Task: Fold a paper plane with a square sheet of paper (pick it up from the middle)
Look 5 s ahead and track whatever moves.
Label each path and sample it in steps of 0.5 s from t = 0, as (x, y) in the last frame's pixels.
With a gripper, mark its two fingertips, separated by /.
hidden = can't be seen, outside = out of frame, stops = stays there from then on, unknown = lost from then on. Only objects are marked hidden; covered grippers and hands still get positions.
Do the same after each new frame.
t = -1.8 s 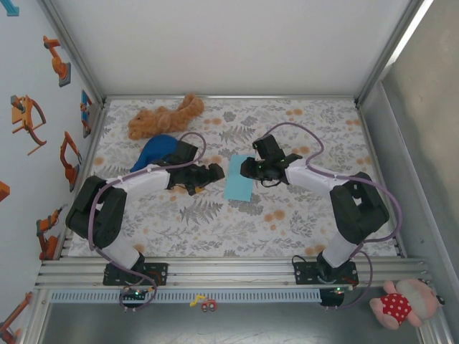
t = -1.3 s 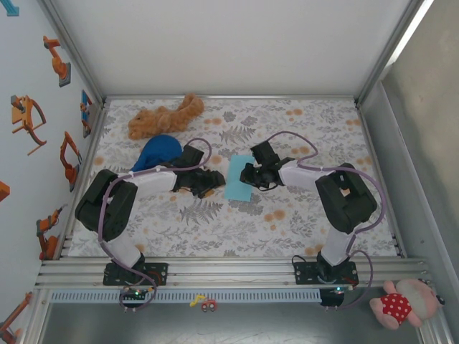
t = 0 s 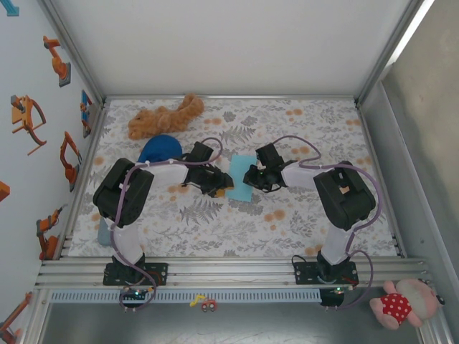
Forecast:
light blue paper sheet: (240, 178) (241, 178) (241, 178) (242, 177) (242, 177) (240, 178) (236, 179) (232, 180) (230, 182) (229, 185) (228, 187)
robot's left gripper: (227, 192)/(233, 189) (230, 184)/(234, 181) (231, 182)/(234, 179) (233, 180)/(233, 180) (233, 180)/(233, 180) (231, 180)/(232, 179) (231, 178)/(232, 177) (215, 167)/(219, 164) (226, 173)/(229, 171) (225, 176)/(227, 174) (226, 176)/(227, 175)
robot's right gripper: (245, 181)/(248, 182) (245, 181)/(248, 182) (245, 181)/(248, 182) (245, 175)/(252, 177) (231, 188)/(241, 183) (230, 193)/(240, 187) (236, 188)/(237, 187) (227, 193)/(227, 193) (222, 197)/(223, 197) (227, 197)/(227, 197) (227, 196)/(227, 196)

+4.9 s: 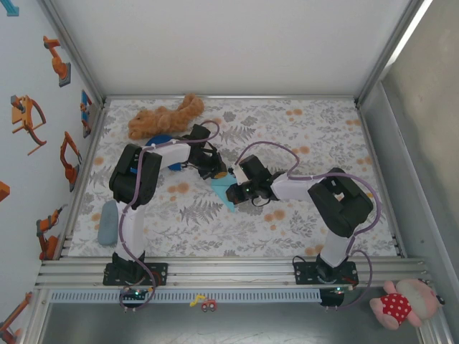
robot's left gripper: (225, 176)/(227, 175) (226, 176)/(227, 175) (226, 176)/(227, 175) (226, 175)/(227, 174) (211, 171)/(214, 169) (220, 187)/(222, 186) (219, 190)/(221, 189) stops
robot's right gripper: (227, 196)/(227, 196) (227, 196)/(227, 196) (227, 197)/(227, 197) (227, 197)/(227, 197) (226, 196)/(226, 196) (226, 196)/(226, 196) (225, 196)/(225, 196) (225, 196)/(226, 196) (235, 182)/(239, 182) (224, 195)/(224, 195) (224, 199)/(224, 199)

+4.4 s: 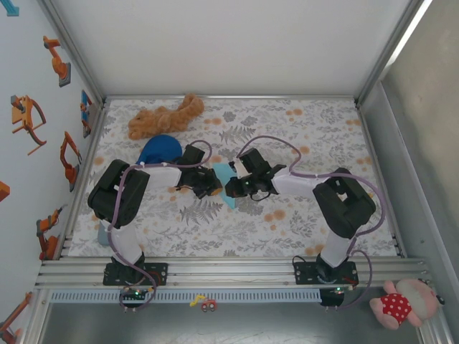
robot's left gripper: (221, 190)/(222, 190) (221, 190)/(222, 190) (221, 190)/(222, 189) (222, 190)/(222, 189) (222, 189)/(223, 189) (223, 188)/(225, 187) (214, 179)/(216, 178) (201, 170)/(206, 168) (209, 182)/(215, 178) (213, 184)/(217, 180) (217, 181)/(221, 178)
robot's right gripper: (226, 192)/(226, 192) (224, 198)/(224, 198) (228, 204)/(228, 204) (235, 209)/(235, 209) (228, 201)/(228, 201) (229, 201)/(229, 201) (232, 197)/(232, 197) (232, 189)/(233, 189) (234, 185)/(237, 186) stops

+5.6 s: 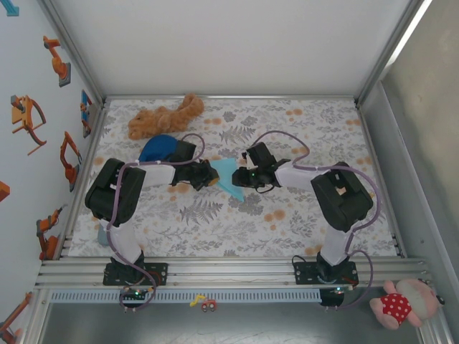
light blue paper sheet: (227, 177) (225, 175) (224, 174) (224, 175) (222, 177) (218, 177) stops
robot's left gripper: (219, 179)/(220, 179) (220, 174)/(220, 173) (218, 175)/(219, 175) (218, 175)/(219, 174) (210, 173)/(214, 169) (198, 173)/(204, 167) (202, 178)/(208, 173) (207, 182)/(213, 177) (209, 183)/(216, 178) stops
robot's right gripper: (234, 181)/(240, 182) (228, 181)/(236, 178) (229, 190)/(235, 187) (229, 188)/(234, 185) (231, 187)/(232, 186) (225, 189)/(225, 189) (221, 189)/(221, 189) (220, 189)/(220, 189) (221, 190)/(221, 190) (222, 190)/(225, 190) (227, 187)/(232, 187)

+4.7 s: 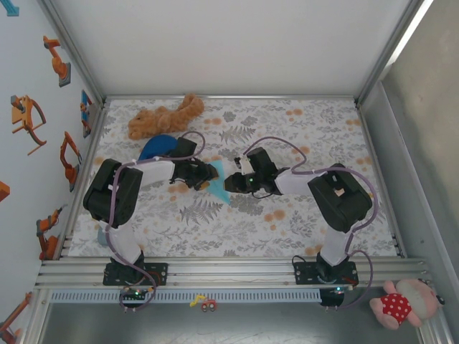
robot's left gripper: (209, 184)/(217, 179) (209, 184)/(218, 179) (209, 185)/(219, 179) (209, 185)/(219, 179) (209, 185)/(219, 179) (210, 178)/(223, 172) (209, 180)/(216, 175) (216, 177)/(219, 174) stops

